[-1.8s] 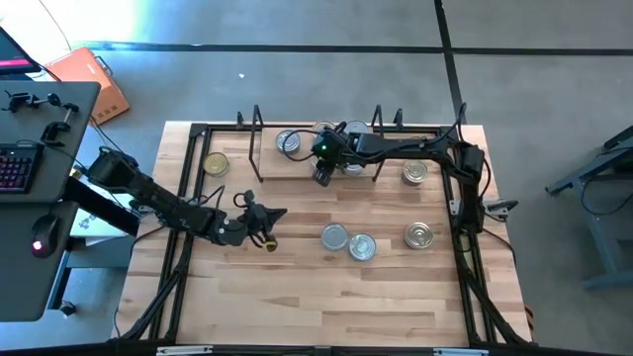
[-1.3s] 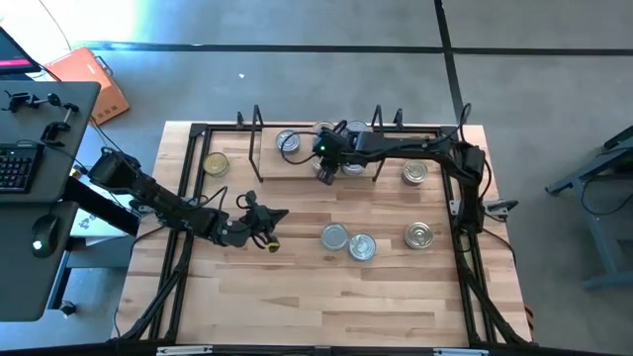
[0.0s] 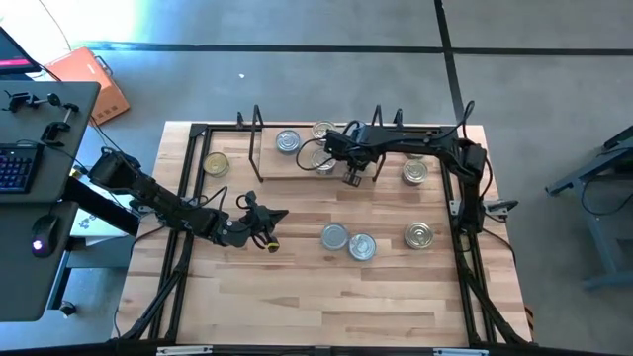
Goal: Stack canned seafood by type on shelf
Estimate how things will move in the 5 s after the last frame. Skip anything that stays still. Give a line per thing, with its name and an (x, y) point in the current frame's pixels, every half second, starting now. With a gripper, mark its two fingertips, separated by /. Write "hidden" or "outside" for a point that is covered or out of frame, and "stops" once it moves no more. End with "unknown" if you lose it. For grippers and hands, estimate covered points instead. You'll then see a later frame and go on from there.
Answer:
gold can: (216, 164) (216, 164) (216, 164) (216, 164) hidden hidden hidden (248, 207) (279, 239) (293, 243) (292, 240)
robot's left gripper: (288, 211)/(288, 211) (286, 211)/(286, 211) (263, 211)/(263, 211) (226, 196)/(226, 196) (216, 168)/(216, 168) (215, 165)/(215, 165) (223, 182)/(223, 182) (232, 209)/(232, 209) (277, 244)/(277, 244) (288, 240)/(288, 240) (281, 250)/(281, 250)
robot's right gripper: (358, 160)/(358, 160) (319, 167)/(319, 167) (310, 225)/(310, 225) (321, 239)/(321, 239) (321, 238)/(321, 238) (321, 239)/(321, 239) (321, 239)/(321, 239) (325, 248)/(325, 248) (326, 252)/(326, 252) (310, 252)/(309, 242) (304, 253)/(303, 229)

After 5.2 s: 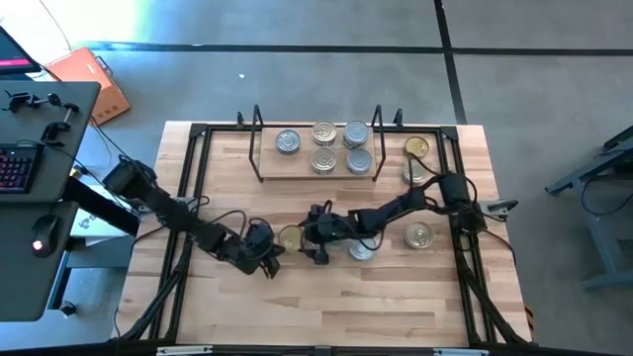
gold can: (291, 239) (285, 238) (283, 238) (284, 229) (284, 219) (285, 207) (285, 189) (285, 172) (283, 165) (282, 161) (283, 158)
robot's left gripper: (286, 248)/(286, 248) (291, 246)/(291, 246) (266, 252)/(266, 252) (274, 240)/(274, 240) (265, 237)/(265, 237) (271, 219)/(271, 219) (285, 182)/(285, 182) (290, 175)/(290, 175) (285, 171)/(285, 171) (277, 170)/(277, 170) (271, 180)/(271, 180)
robot's right gripper: (298, 251)/(297, 229) (294, 251)/(292, 231) (296, 252)/(294, 231) (289, 258)/(285, 234) (287, 252)/(286, 231) (285, 201)/(292, 181) (287, 187)/(294, 168) (290, 185)/(296, 166) (288, 179)/(295, 160) (280, 174)/(288, 156) (282, 172)/(290, 153)

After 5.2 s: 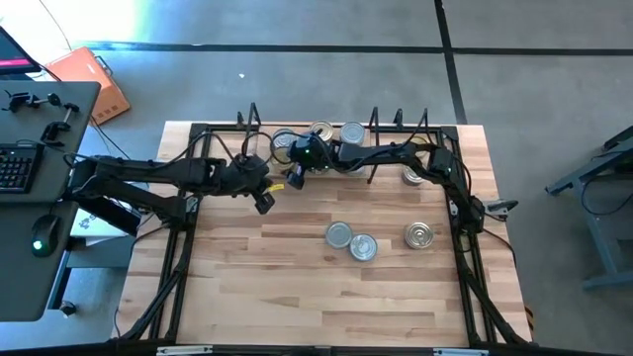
robot's left gripper: (272, 181)/(272, 181) (275, 180)/(275, 180) (276, 177)/(276, 177) (277, 181)/(277, 181) (281, 175)/(281, 175) (282, 166)/(282, 166) (284, 168)/(284, 168) (279, 168)/(279, 168) (270, 164)/(270, 164) (270, 163)/(270, 163) (270, 157)/(270, 157)
robot's right gripper: (282, 172)/(291, 152) (283, 173)/(290, 153) (285, 174)/(291, 153) (288, 176)/(294, 154) (288, 176)/(293, 155) (289, 176)/(293, 155) (290, 175)/(295, 153) (293, 174)/(297, 152) (296, 174)/(300, 151) (316, 191)/(316, 165) (327, 203)/(332, 178)

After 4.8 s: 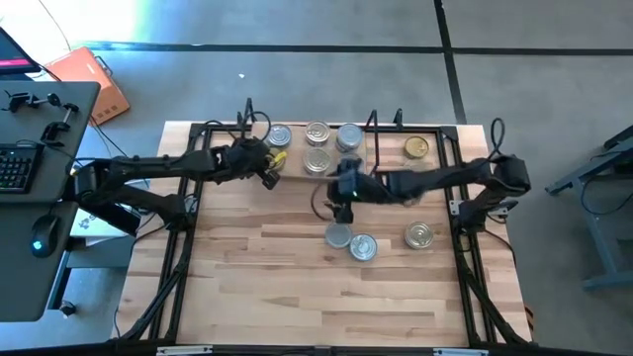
robot's left gripper: (271, 157)/(271, 157) (272, 161)/(272, 161) (272, 162)/(274, 163) (269, 160)/(277, 167) (274, 161)/(276, 162) (281, 163)/(281, 163) (295, 163)/(296, 163) (291, 142)/(291, 142) (285, 138)/(285, 138) (281, 134)/(281, 134) (284, 132)/(284, 132)
robot's right gripper: (325, 201)/(328, 175) (328, 205)/(334, 180) (327, 205)/(333, 180) (327, 205)/(334, 181) (327, 205)/(333, 181) (327, 205)/(333, 181) (326, 205)/(333, 180) (316, 214)/(322, 189) (321, 233)/(326, 206) stops

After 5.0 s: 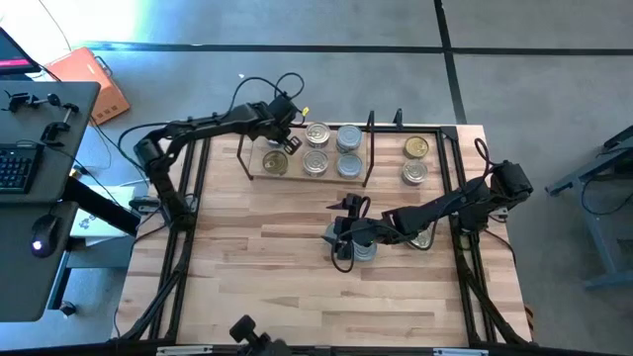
robot's left gripper: (284, 132)/(284, 132) (276, 162)/(276, 162) (276, 157)/(276, 157) (279, 154)/(279, 154) (282, 169)/(282, 169) (252, 203)/(252, 203) (242, 205)/(242, 205) (248, 206)/(248, 206) (262, 226)/(262, 226) (278, 231)/(278, 231) (285, 236)/(285, 236)
robot's right gripper: (322, 236)/(327, 209) (322, 237)/(327, 210) (322, 236)/(327, 209) (325, 221)/(334, 195) (358, 214)/(362, 202) (360, 189)/(361, 188) (366, 173)/(366, 173) (367, 173)/(367, 173) (359, 210)/(359, 210) (353, 241)/(353, 239) (338, 254)/(338, 229)

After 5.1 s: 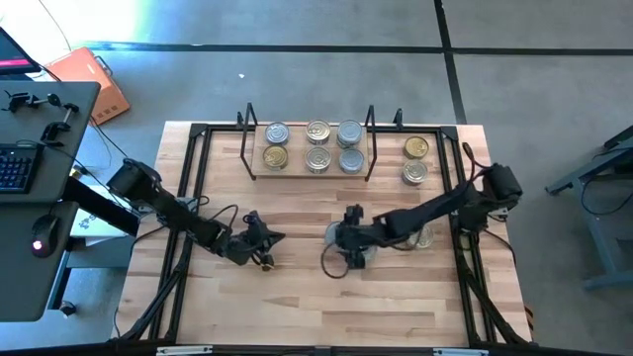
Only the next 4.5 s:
plain grey can: (338, 235) (336, 234) (325, 236) (314, 237) (313, 237) (315, 233) (324, 211) (332, 189) (341, 172) (346, 165)
robot's left gripper: (285, 236)/(285, 236) (288, 239)/(288, 239) (292, 240)/(292, 240) (291, 240)/(291, 240) (301, 237)/(301, 237) (301, 237)/(301, 237) (294, 239)/(294, 239) (307, 230)/(307, 230) stops
robot's right gripper: (338, 251)/(338, 228) (337, 244)/(338, 223) (306, 249)/(308, 227) (331, 247)/(333, 225) (317, 251)/(317, 227) (317, 247)/(319, 227) (325, 243)/(329, 223) (329, 204)/(343, 190) (335, 176)/(353, 169) (339, 170)/(357, 165)

